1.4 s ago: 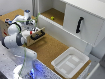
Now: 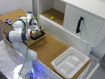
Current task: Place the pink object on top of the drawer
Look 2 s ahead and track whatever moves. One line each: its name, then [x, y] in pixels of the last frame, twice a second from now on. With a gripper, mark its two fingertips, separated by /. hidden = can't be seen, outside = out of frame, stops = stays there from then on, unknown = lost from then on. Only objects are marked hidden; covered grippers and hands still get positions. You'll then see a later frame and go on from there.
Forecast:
small reddish-pink cylinder: [31, 33] [31, 33] [30, 31] [30, 29] hidden
gripper: [34, 30]/[28, 31] [32, 31]/[29, 31] [32, 30]/[30, 30] [30, 25]/[27, 25] [25, 21]/[22, 21]

